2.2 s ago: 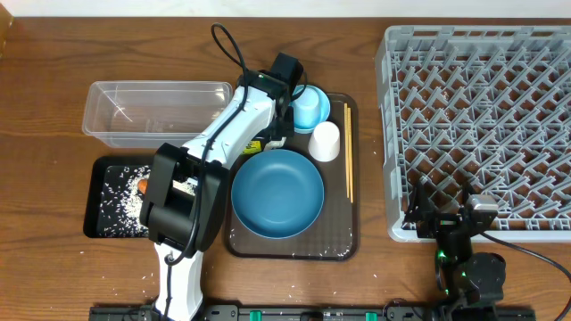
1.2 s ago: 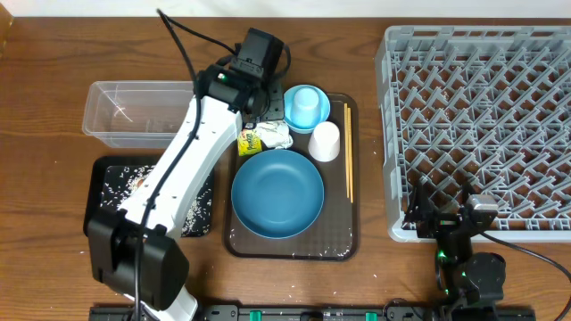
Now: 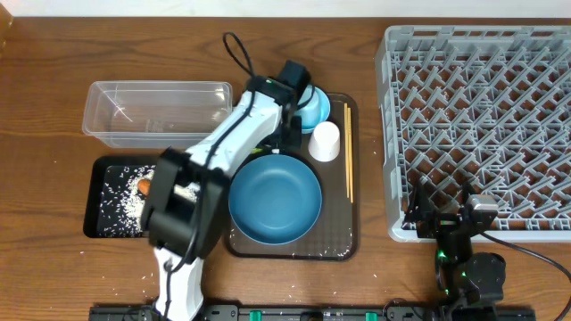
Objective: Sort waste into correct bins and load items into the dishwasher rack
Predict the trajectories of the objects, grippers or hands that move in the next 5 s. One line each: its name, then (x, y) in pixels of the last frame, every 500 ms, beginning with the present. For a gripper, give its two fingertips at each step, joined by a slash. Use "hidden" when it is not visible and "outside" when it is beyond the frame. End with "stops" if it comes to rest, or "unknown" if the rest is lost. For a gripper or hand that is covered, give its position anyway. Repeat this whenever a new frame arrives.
yellow and silver foil wrapper: (250, 126) (250, 126) (250, 126) (250, 126) (250, 126) (250, 126) (250, 126) (251, 125) (258, 124) (265, 122) (270, 120)
white napkin: hidden hidden (270, 117) (270, 117) hidden hidden (270, 117) (272, 117) (279, 119) (287, 121) (293, 123)
small light blue bowl: (305, 109) (305, 109) (305, 109) (305, 109) (305, 109) (305, 109) (305, 109) (306, 109) (312, 109) (318, 109) (322, 109)
light blue cup: (305, 105) (305, 105) (305, 105) (305, 105) (305, 105) (305, 105) (305, 105) (306, 105) (312, 105) (317, 105) (321, 105)
robot's left gripper: (278, 142)/(279, 142) (264, 109)/(265, 109) (177, 96)/(210, 86) (238, 112)/(263, 108) (253, 126)/(276, 124) (254, 118)/(276, 117) (246, 114)/(268, 112) (259, 115)/(262, 115) (292, 127)/(293, 127) (293, 128)/(294, 128) (263, 94)/(264, 94)

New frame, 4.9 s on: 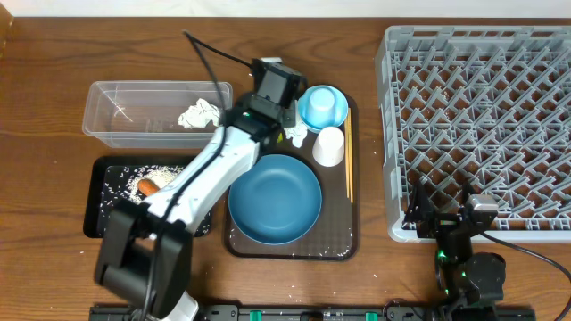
yellow and silver foil wrapper: (270, 120) hidden hidden (159, 122) stops
white napkin: (293, 123) (293, 123) (293, 123) (293, 123) (295, 123) hidden hidden hidden hidden hidden (162, 124)
robot's left gripper: (268, 99)/(269, 99) (201, 75)/(202, 75) (170, 95)/(200, 80) (250, 105)/(280, 98) (260, 124)/(284, 119) (271, 133)/(294, 129) (282, 131)/(283, 131) (258, 104)/(259, 104) (190, 98)/(191, 97) (143, 125)/(174, 101) (108, 151)/(133, 116)

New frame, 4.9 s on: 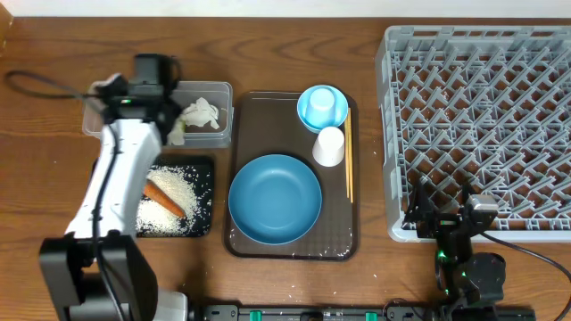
large dark blue plate: (275, 199) (275, 199) (275, 199) (275, 199) (275, 199) (275, 199) (275, 199) (275, 199) (275, 199) (276, 196) (330, 162)
robot's left gripper: (125, 142)/(152, 112) (76, 188)/(98, 147) (78, 194)/(100, 153) stops
robot's right gripper: (418, 180)/(462, 183) (418, 180)/(462, 183) (417, 179)/(461, 182) (409, 184)/(420, 176) (392, 191)/(416, 178) (312, 178)/(352, 158) (252, 224)/(287, 195) (241, 251)/(262, 225) (253, 246)/(263, 232) (250, 229)/(250, 229) (258, 207)/(258, 207)

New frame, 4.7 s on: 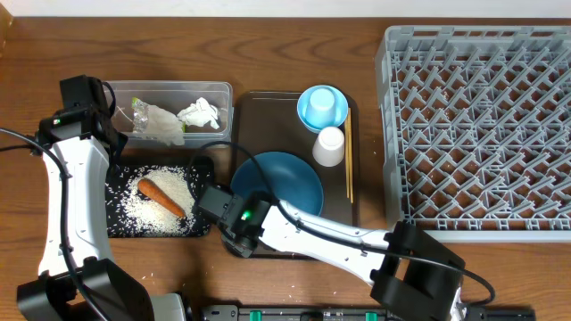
large dark blue plate: (277, 195) (365, 141) (454, 86) (488, 57) (466, 57) (463, 53) (475, 68) (484, 84) (485, 92) stops
robot's right gripper: (249, 228)/(249, 228) (298, 162)/(298, 162) (428, 85)/(428, 85) (490, 52)/(490, 52) (466, 57)/(466, 57) (467, 56)/(467, 56) (494, 61)/(496, 65) (528, 55)/(546, 76) (533, 62)/(543, 69) (413, 74)/(450, 82) (303, 120)/(346, 111)

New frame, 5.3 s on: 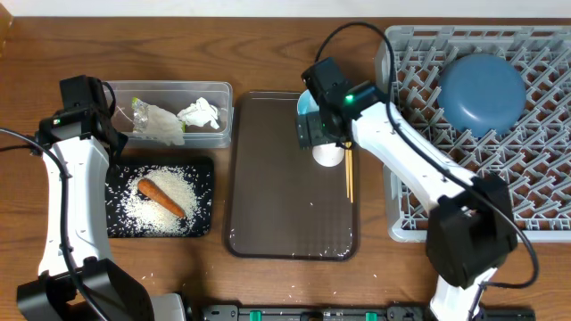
pinkish white cup: (328, 147) (328, 147) hidden hidden hidden (543, 143) stops
robot's right gripper: (307, 137)/(349, 131) (309, 149)/(346, 144) (318, 148)/(343, 145) (392, 99)/(424, 103) (546, 109)/outside (543, 123)/outside (528, 101)/(545, 116) (529, 123)/(529, 123) (563, 141)/(563, 141) (560, 136)/(560, 136) (547, 127)/(547, 127)

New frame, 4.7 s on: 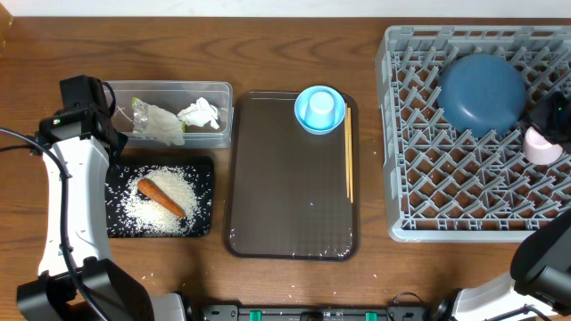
robot's right gripper: (548, 127)/(548, 127) (544, 135)/(544, 135) (558, 136)/(559, 137) (505, 69)/(538, 92) (324, 73)/(364, 67) (293, 107)/(332, 95) (301, 102)/(341, 93) (296, 100)/(337, 93) (297, 96)/(338, 91) (299, 113)/(336, 108) (305, 110)/(332, 107)

